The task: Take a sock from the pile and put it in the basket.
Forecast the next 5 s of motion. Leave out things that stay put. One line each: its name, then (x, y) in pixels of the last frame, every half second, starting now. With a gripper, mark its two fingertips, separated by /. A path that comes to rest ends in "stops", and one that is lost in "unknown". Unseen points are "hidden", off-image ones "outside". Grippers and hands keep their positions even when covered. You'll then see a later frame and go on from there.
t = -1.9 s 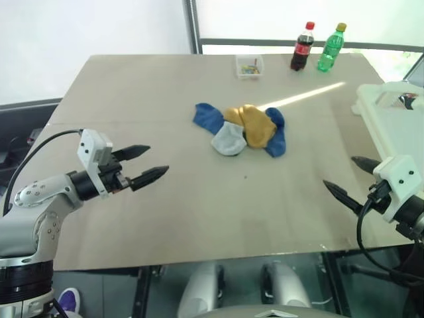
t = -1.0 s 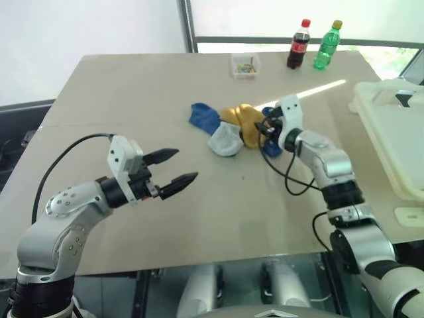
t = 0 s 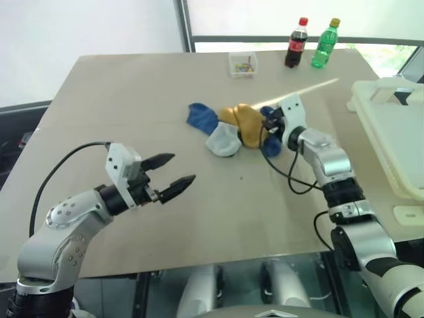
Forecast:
mustard yellow sock: (252, 125) (252, 126) (252, 127) (255, 146) (267, 196) (272, 197) (273, 194) (273, 195) (272, 197) (270, 204) (269, 206)
left gripper: (175, 155)/(195, 176) (176, 153)/(196, 174) (176, 152)/(197, 173) (182, 153)/(202, 173) (187, 157)/(205, 179) (207, 159)/(222, 182) (234, 165)/(248, 185) (247, 183)/(251, 189) (245, 196)/(246, 198) (235, 188)/(248, 201) (196, 149)/(214, 167)
right gripper: (265, 120)/(262, 123) (266, 125)/(263, 128) (266, 130)/(264, 133) (259, 154)/(257, 156) (283, 202)/(281, 204) (293, 180)/(287, 192) (299, 186)/(287, 199) (299, 193)/(294, 198) (297, 192)/(295, 195) (299, 186)/(288, 207) (288, 137)/(271, 156)

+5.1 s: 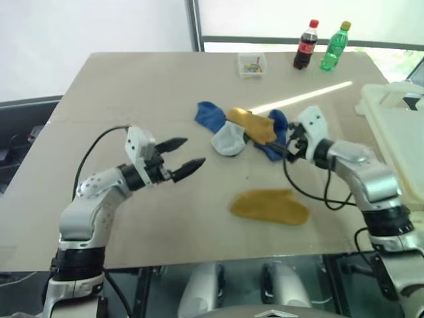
mustard yellow sock: (248, 125) (248, 125) (248, 125) (248, 125) (248, 125) (253, 135) (270, 157) (278, 160) (279, 162) (279, 162) (278, 158)
left gripper: (187, 139)/(205, 158) (199, 138)/(219, 158) (195, 138)/(217, 156) (197, 135)/(217, 154) (195, 140)/(215, 157) (197, 138)/(218, 157) (206, 142)/(224, 161) (221, 152)/(237, 172) (239, 155)/(254, 172) (244, 157)/(256, 166) (249, 158)/(252, 160)
right gripper: (285, 125)/(267, 143) (274, 124)/(266, 134) (271, 127)/(267, 134) (271, 126)/(266, 134) (266, 131)/(263, 133) (267, 145)/(265, 147) (291, 170)/(289, 171) (303, 162)/(301, 164) (309, 163)/(307, 165) (302, 162)/(299, 164) (301, 154)/(299, 156)

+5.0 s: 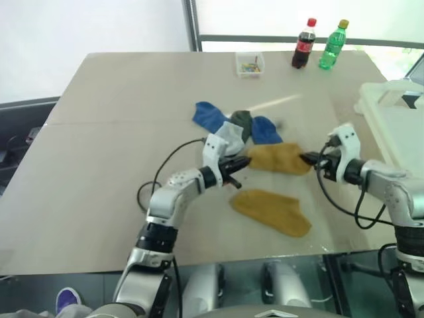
mustard yellow sock: (272, 211) (272, 211) (272, 211) (272, 211) (272, 211) (272, 199) (275, 190) (275, 185) (275, 185) (275, 185) (286, 180)
mustard yellow sock: (278, 158) (274, 185) (273, 208) (272, 207) (273, 208) (272, 197) (275, 188) (275, 183) (275, 183) (275, 183) (286, 178)
left gripper: (249, 158)/(252, 160) (240, 172)/(242, 174) (241, 195)/(243, 197) (231, 189)/(239, 203) (254, 189)/(255, 191) (253, 193)/(255, 196) (246, 179)/(250, 182) (232, 168)/(240, 175) (231, 180)/(237, 186) (241, 178)/(256, 188) (272, 175)/(286, 191)
right gripper: (301, 154)/(299, 156) (299, 186)/(297, 188) (301, 213)/(298, 215) (313, 203)/(299, 213) (288, 199)/(286, 202) (287, 191)/(285, 193) (291, 182)/(288, 190) (295, 174)/(288, 187) (289, 183)/(287, 185) stops

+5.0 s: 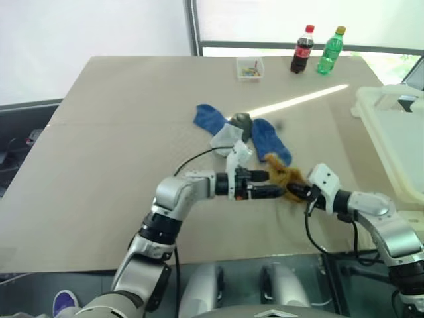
mustard yellow sock: (286, 180) (280, 181) (275, 182) (273, 183) (271, 184) (271, 183) (272, 182) (275, 182) (281, 184) (289, 189) (293, 191)
mustard yellow sock: (286, 178) (280, 179) (275, 180) (273, 181) (271, 182) (271, 181) (272, 180) (275, 180) (281, 181) (289, 186) (293, 188)
left gripper: (272, 175)/(286, 191) (260, 172)/(275, 185) (251, 173)/(266, 183) (244, 181)/(257, 191) (237, 189)/(248, 199) (249, 183)/(260, 193) (251, 171)/(262, 177) (257, 167)/(267, 172) (271, 167)/(281, 174) (294, 173)/(303, 182) (304, 170)/(314, 180)
right gripper: (288, 185)/(286, 187) (287, 185)/(285, 187) (286, 185)/(284, 187) (285, 185)/(283, 187) (285, 185)/(283, 187) (284, 185)/(282, 187) (283, 185)/(281, 187) (283, 185)/(281, 187) (284, 187)/(282, 189) (289, 192)/(287, 194) (294, 196)/(292, 198)

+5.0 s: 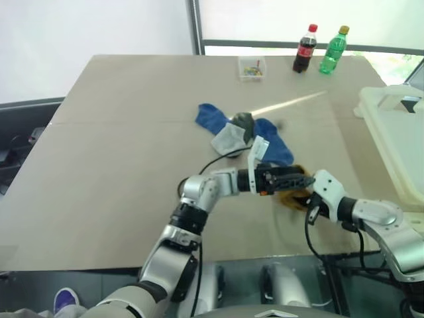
mustard yellow sock: (293, 191) (290, 189) (293, 186) (295, 186) (294, 187) (291, 187) (290, 188) (356, 105) (401, 106) (396, 118) (396, 119)
mustard yellow sock: (293, 188) (290, 187) (293, 185) (295, 185) (294, 186) (291, 186) (290, 187) (356, 104) (401, 104) (396, 117) (396, 118)
left gripper: (304, 170)/(314, 180) (291, 186)/(305, 197) (295, 182)/(309, 193) (295, 181)/(309, 192) (278, 178)/(291, 193) (258, 166)/(270, 189) (242, 170)/(250, 197) (254, 149)/(265, 179) (256, 141)/(271, 168) (251, 140)/(268, 166) (241, 141)/(258, 166)
right gripper: (294, 196)/(292, 198) (291, 189)/(290, 191) (301, 182)/(297, 186) (311, 156)/(293, 173) (307, 169)/(290, 183) (303, 173)/(288, 185) (290, 184)/(286, 185) (358, 99)/(356, 103) (405, 102)/(402, 105) (401, 108)/(397, 114) (401, 100)/(396, 111)

